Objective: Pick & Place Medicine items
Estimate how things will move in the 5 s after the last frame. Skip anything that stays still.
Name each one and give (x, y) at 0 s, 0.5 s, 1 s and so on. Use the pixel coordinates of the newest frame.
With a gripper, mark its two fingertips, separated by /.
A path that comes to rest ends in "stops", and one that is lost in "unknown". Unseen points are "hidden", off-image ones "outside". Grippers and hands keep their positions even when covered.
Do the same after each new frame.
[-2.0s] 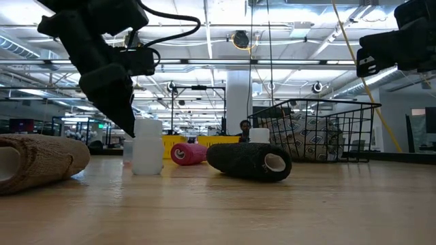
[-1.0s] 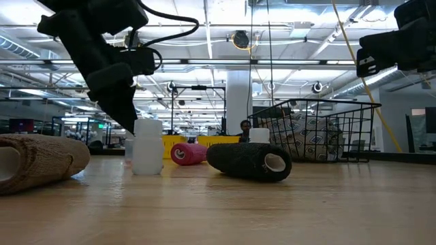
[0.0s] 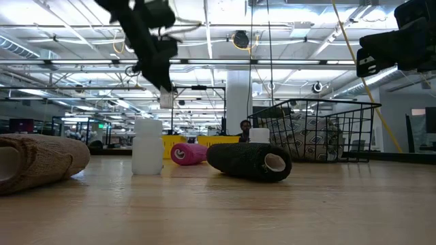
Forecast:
robot's left gripper: (166, 93)/(171, 92) (162, 122)/(167, 122) (156, 133)/(161, 133) (157, 134)/(162, 134) (157, 134)/(161, 134) (157, 134)/(161, 134) (155, 137)/(159, 137) (158, 142)/(163, 142) (155, 141)/(162, 142) (154, 119)/(162, 119) (117, 119)/(126, 121)

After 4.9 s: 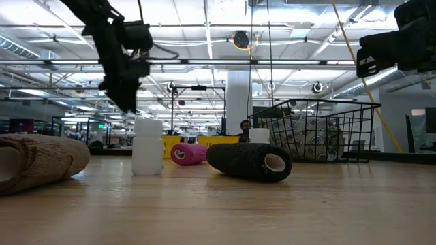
robot's left gripper: (127, 114)/(134, 114) (126, 125)/(136, 127) (134, 136)/(142, 137) (141, 138)/(148, 139) (143, 101)/(152, 101) (160, 25)/(163, 6) (174, 8)/outside (169, 71)/(167, 64) (157, 91)/(157, 75) (155, 114)/(153, 107) (154, 127)/(152, 125)

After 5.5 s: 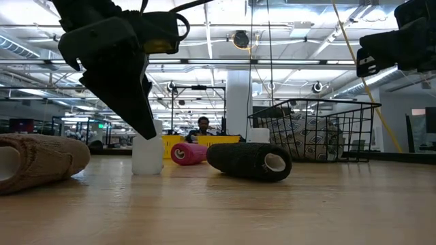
white pill bottle: (148, 147) (148, 147) (148, 147) (148, 147) (148, 147) (148, 147) (164, 113) (183, 67) (158, 118) hidden hidden
robot's left gripper: (156, 136)/(152, 138) (156, 136)/(151, 138) (156, 136)/(151, 138) (156, 136)/(152, 138) (155, 136)/(152, 137) (156, 136)/(153, 137) (169, 105)/(170, 101) (183, 63)/(188, 58) (163, 89)/(169, 87) (157, 98)/(157, 98) (181, 81)/(184, 79)

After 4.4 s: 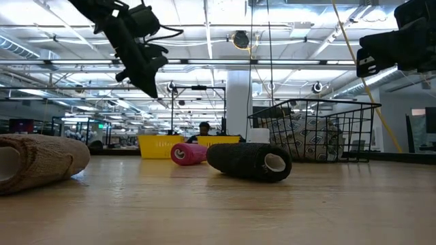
robot's left gripper: (157, 98)/(157, 97) (170, 90)/(173, 89) (212, 31)/(215, 22) (227, 58)/(231, 49) (242, 90)/(247, 85) (167, 37)/(166, 26) (153, 49)/(154, 38) (152, 54)/(152, 44) stops
robot's right gripper: (366, 49)/(365, 49) (366, 49)/(365, 49) (366, 49)/(365, 49) (366, 49)/(365, 49) (366, 49)/(365, 49) (366, 49)/(365, 49) outside outside (310, 4)/(308, 6) (256, 74)/(251, 83) (265, 134)/(261, 135)

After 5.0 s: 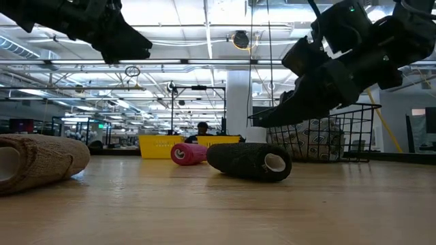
white pill bottle: (256, 146) (250, 146) (250, 146) (250, 146) (250, 146) (250, 146) (250, 146) (248, 146) (248, 145) stops
robot's left gripper: (152, 55)/(153, 46) (154, 65)/(156, 57) (159, 67)/(161, 59) (159, 67)/(161, 59) (159, 67)/(161, 59) (159, 67)/(161, 59) (159, 66)/(161, 58) (159, 67)/(161, 59) (160, 65)/(162, 53) (198, 77)/(199, 68) (246, 119)/(247, 115)
robot's right gripper: (265, 134)/(261, 135) (256, 122)/(253, 122) (256, 124)/(254, 127) (259, 114)/(255, 112) (342, 162)/(332, 157) (306, 177)/(306, 174) (259, 173)/(265, 169) (236, 170)/(243, 168) (233, 159)/(236, 158) (231, 155)/(235, 154) (231, 155)/(235, 154)

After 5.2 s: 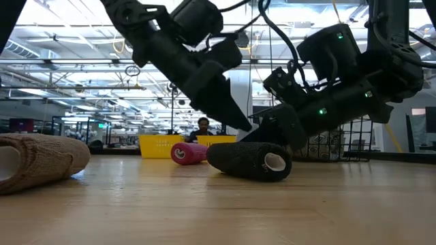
white pill bottle: (247, 142) (248, 142) (233, 104) (197, 90) (168, 111) hidden hidden hidden hidden hidden hidden
robot's left gripper: (248, 130)/(250, 129) (253, 129)/(255, 129) (241, 110)/(242, 108) (198, 68)/(200, 66) (168, 104)/(172, 103) (163, 126)/(168, 125) (162, 139)/(167, 138) (160, 126)/(172, 123) (125, 109)/(142, 110) (115, 134)/(134, 135) (125, 135)/(143, 136)
robot's right gripper: (231, 155)/(234, 154) (231, 157)/(235, 155) (228, 148)/(233, 147) (237, 141)/(241, 140) (242, 145)/(245, 144) stops

